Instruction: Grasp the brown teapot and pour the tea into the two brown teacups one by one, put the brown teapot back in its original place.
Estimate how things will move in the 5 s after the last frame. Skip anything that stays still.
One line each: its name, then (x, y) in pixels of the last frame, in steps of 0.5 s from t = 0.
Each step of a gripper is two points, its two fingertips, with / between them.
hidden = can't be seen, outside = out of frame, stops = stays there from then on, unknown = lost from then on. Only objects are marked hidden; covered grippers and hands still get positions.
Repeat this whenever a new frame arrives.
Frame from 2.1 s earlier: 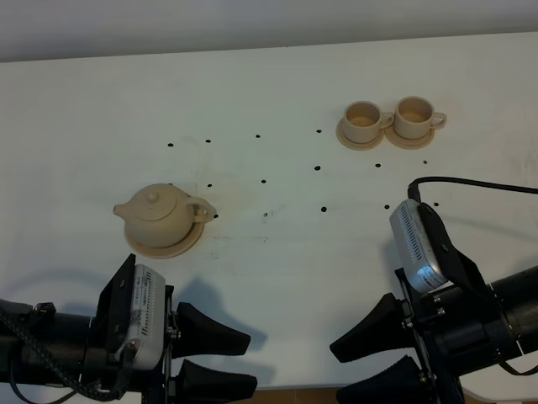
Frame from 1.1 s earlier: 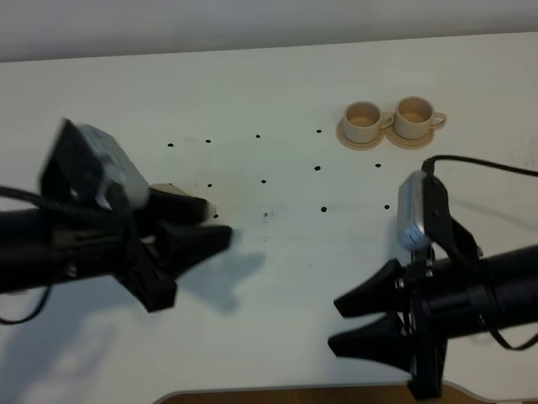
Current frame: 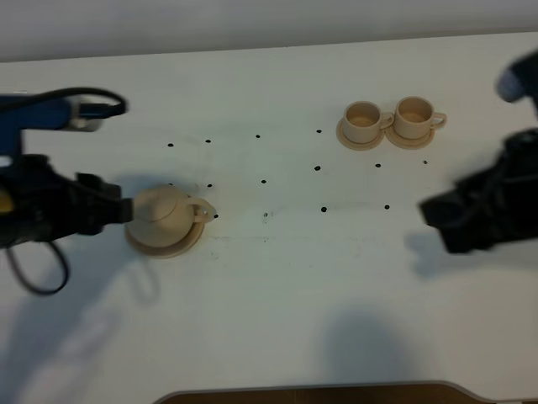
left gripper: (94, 187)/(118, 195) (116, 145)/(146, 147) (131, 118)/(163, 117) (144, 114)/(176, 112) (161, 123)/(196, 121) (159, 121)/(196, 119) (179, 158)/(216, 164) (207, 173)/(242, 184) (223, 165)/(258, 172) (263, 134)/(296, 131) (290, 125)/(314, 111)

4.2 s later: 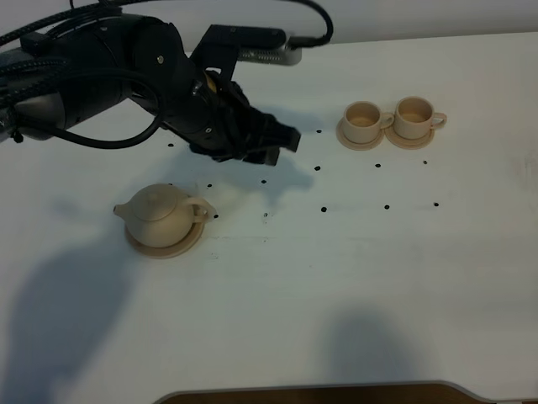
left gripper: (236, 157)/(272, 162) (286, 114)/(315, 106) (293, 135)/(313, 115) (301, 155)/(311, 125) (296, 173)/(305, 139) (271, 184)/(285, 150) (224, 187)/(242, 147) (217, 195)/(237, 154) (213, 200)/(232, 158) (201, 198)/(215, 155) (196, 202)/(209, 158)

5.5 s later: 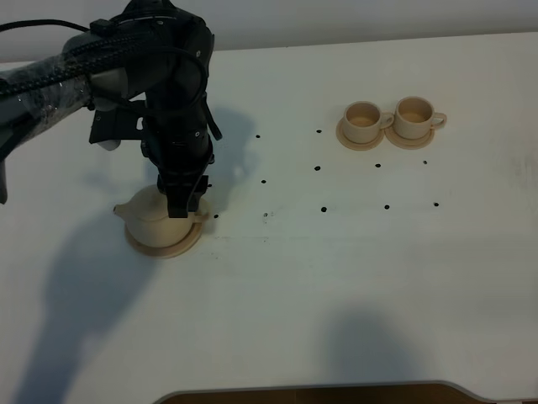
left gripper: (196, 210)/(208, 166) (191, 215)/(203, 172) (201, 216)/(212, 174) (204, 218)/(214, 176) (204, 216)/(211, 183) (203, 213)/(208, 193) (203, 210)/(204, 202) (201, 214)/(203, 205) (199, 215)/(204, 208) (197, 219)/(204, 211) (193, 222)/(202, 214)

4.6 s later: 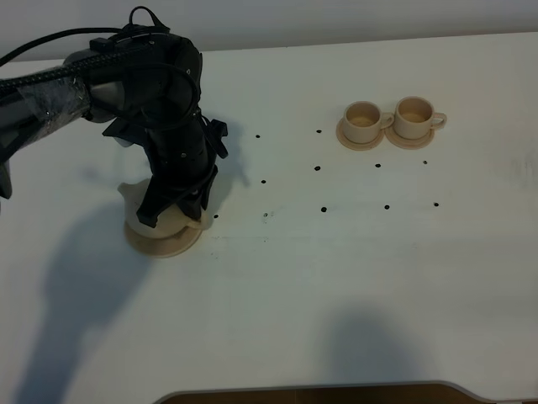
brown teapot: (159, 207) (158, 206) (161, 201) (161, 191) (161, 181) (163, 172) (165, 165) (165, 162) (164, 157) (173, 153) (185, 152)
left gripper: (197, 220)/(204, 211) (193, 223)/(201, 214) (193, 215)/(202, 207) (192, 207)/(200, 199) (190, 198)/(199, 190) (188, 193)/(197, 186) (185, 189)/(195, 182) (184, 187)/(194, 180) (180, 184)/(191, 177) stops

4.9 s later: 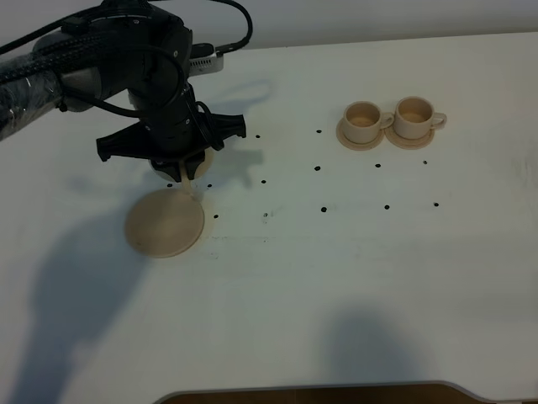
brown teapot: (182, 151) (198, 155) (214, 159) (225, 162) (229, 166) (233, 171) (239, 179) (239, 182) (243, 179) (255, 167) (264, 158)
left gripper: (180, 182)/(191, 179) (185, 183)/(195, 183) (189, 184)/(199, 187) (192, 185)/(202, 189) (194, 186)/(202, 191) (196, 188)/(203, 194) (199, 193)/(207, 199) (199, 194)/(206, 201) (202, 192)/(208, 199) (213, 177)/(218, 184) (224, 161)/(229, 169)

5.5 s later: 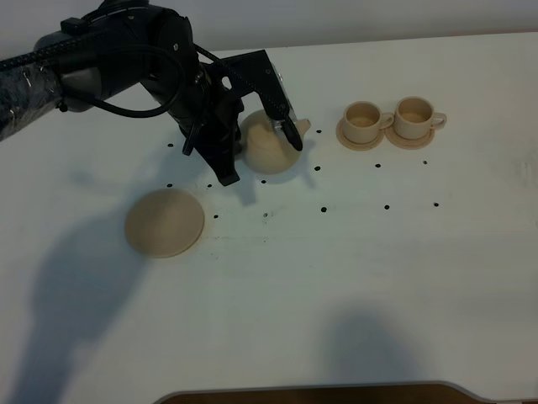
brown teapot: (269, 141) (286, 102) (299, 95) (312, 89) (325, 82) (322, 79) (319, 79) (326, 76) (332, 70) (338, 64) (340, 60)
left gripper: (234, 146)/(238, 154) (250, 108)/(254, 117) (263, 99)/(267, 107) (277, 89)/(280, 98) (290, 80)/(293, 88) (288, 70)/(290, 78) (288, 64)/(288, 72) (297, 57)/(297, 65) (306, 48)/(304, 56) (314, 39)/(312, 47) (318, 35)/(315, 43)

